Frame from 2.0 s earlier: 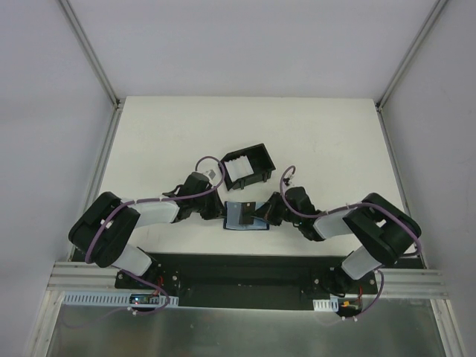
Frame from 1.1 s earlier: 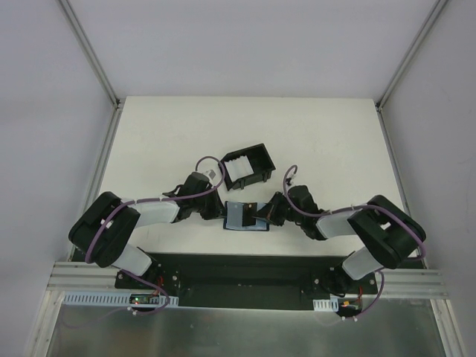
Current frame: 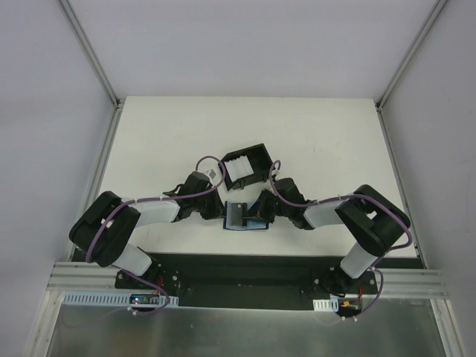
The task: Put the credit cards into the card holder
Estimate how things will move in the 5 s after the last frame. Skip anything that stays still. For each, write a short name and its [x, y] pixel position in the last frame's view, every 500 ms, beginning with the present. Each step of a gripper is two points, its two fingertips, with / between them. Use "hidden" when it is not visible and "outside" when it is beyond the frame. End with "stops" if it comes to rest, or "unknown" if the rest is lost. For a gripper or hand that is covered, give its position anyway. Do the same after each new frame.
blue card holder: [246, 216] [246, 216] [246, 216] [246, 216] [246, 217] [244, 218] [242, 219] [240, 219] [237, 221] [233, 222] [227, 223]
black credit card: [239, 214] [240, 215] [239, 215] [236, 215] [235, 215] [233, 216] [232, 216] [229, 217] [226, 218] [222, 218] [218, 218]
robot's left gripper: [226, 216]/[226, 216] [226, 216]/[226, 216] [226, 216]/[226, 216] [226, 216]/[226, 216] [226, 216]/[226, 216] [224, 217]/[224, 217] [223, 217]/[223, 217] [219, 217]/[219, 217] [217, 217]/[217, 217] [215, 218]/[215, 218] [211, 216]/[211, 216]
robot's right gripper: [243, 216]/[243, 217] [246, 211]/[252, 214] [239, 215]/[246, 217] [235, 216]/[242, 217] [245, 206]/[256, 206] [254, 219]/[266, 220] [250, 221]/[252, 221] [248, 219]/[248, 219] [244, 218]/[244, 218] [240, 214]/[244, 214] [250, 222]/[256, 218]

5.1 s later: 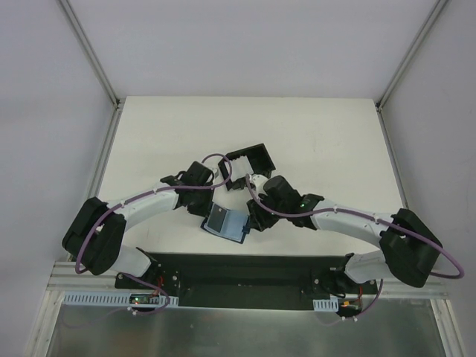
blue card holder: [225, 223] [225, 223] [223, 223] [221, 224] [224, 225] [233, 225] [236, 221] [234, 219] stops
black credit card: [216, 218] [216, 218] [213, 219] [212, 219] [217, 219] [227, 220] [230, 217] [227, 213] stops
robot's left gripper: [210, 216]/[210, 216] [210, 215]/[210, 215] [208, 216]/[208, 216] [207, 216]/[207, 216] [210, 214]/[210, 214] [224, 215]/[224, 215] [224, 212]/[224, 212] [222, 210]/[222, 210] [222, 210]/[222, 210] [220, 210]/[220, 210] [217, 210]/[217, 210]
robot's right gripper: [249, 225]/[255, 220] [243, 231]/[248, 223] [243, 227]/[245, 224] [242, 231]/[244, 229] [238, 235]/[239, 233] [233, 233]/[233, 232] [239, 216]/[241, 215] [246, 229]/[249, 228] [238, 224]/[241, 223] [251, 220]/[254, 219] [254, 222]/[257, 221]

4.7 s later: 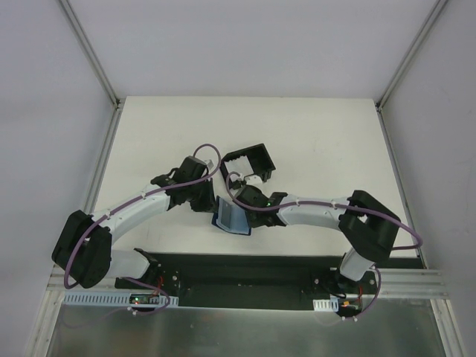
blue card holder: [232, 216] [232, 216] [231, 217] [229, 219] [229, 219] [229, 219] [229, 219] [233, 219] [241, 220] stops
robot's left gripper: [219, 210]/[219, 210] [216, 210]/[216, 210] [221, 208]/[222, 208] [236, 212]/[239, 212] [203, 203]/[219, 200] [203, 210]/[217, 206] [213, 210]/[221, 206] [221, 206]/[226, 204] [235, 214]/[240, 213] [237, 218]/[241, 217] [234, 218]/[239, 217]
robot's right gripper: [252, 220]/[256, 219] [256, 223]/[258, 222] [258, 223]/[258, 223] [258, 223]/[259, 223] [258, 223]/[259, 223] [257, 224]/[258, 223] [257, 224]/[258, 224] [257, 224]/[258, 224] [257, 223]/[259, 223] [260, 223]/[263, 223] [269, 214]/[277, 215]

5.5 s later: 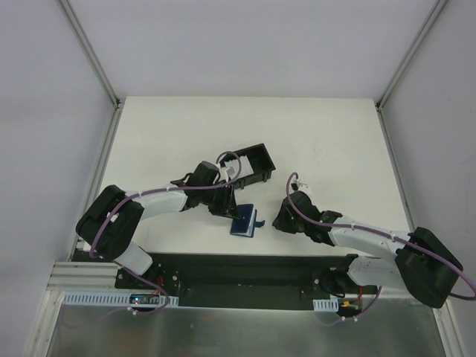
robot's left gripper: [236, 216]/[240, 216] [238, 220]/[241, 221] [239, 221]/[243, 222] [242, 224]/[245, 225] [242, 224]/[245, 225] [241, 224]/[246, 224] [240, 222]/[245, 223] [240, 221]/[247, 222] [245, 220]/[249, 221] stops
robot's right gripper: [273, 223]/[277, 224] [265, 222]/[267, 223] [265, 222]/[267, 223] [263, 221]/[266, 222] [257, 218]/[259, 218] [252, 219]/[253, 219] [250, 219]/[252, 219] [250, 219]/[251, 219] [250, 218]/[252, 218] [258, 212]/[260, 212] [259, 222]/[260, 222]

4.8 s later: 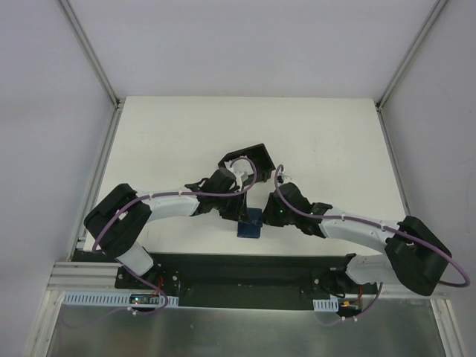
robot's left gripper: [244, 220]/[249, 220] [243, 220]/[249, 221] [233, 224]/[239, 226] [235, 222]/[244, 225] [238, 221]/[245, 223] [238, 221]/[245, 223] [238, 221]/[246, 224] [238, 220]/[246, 223] [239, 213]/[248, 217] stops

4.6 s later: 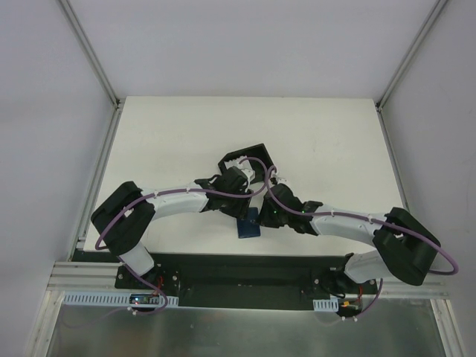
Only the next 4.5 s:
robot's left gripper: [238, 214]/[247, 217] [238, 214]/[247, 217] [238, 214]/[246, 217] [238, 214]/[246, 217] [237, 215]/[246, 217] [237, 215]/[246, 217] [237, 214]/[246, 217] [229, 214]/[241, 217] [228, 219]/[240, 220] [219, 211]/[233, 211]
robot's right gripper: [256, 221]/[258, 221] [253, 220]/[254, 220] [252, 220]/[253, 220] [252, 220]/[253, 220] [252, 220]/[253, 220] [251, 220]/[253, 220] [249, 220]/[253, 220] [254, 219]/[261, 220] [252, 223]/[260, 224] [260, 210]/[272, 212]

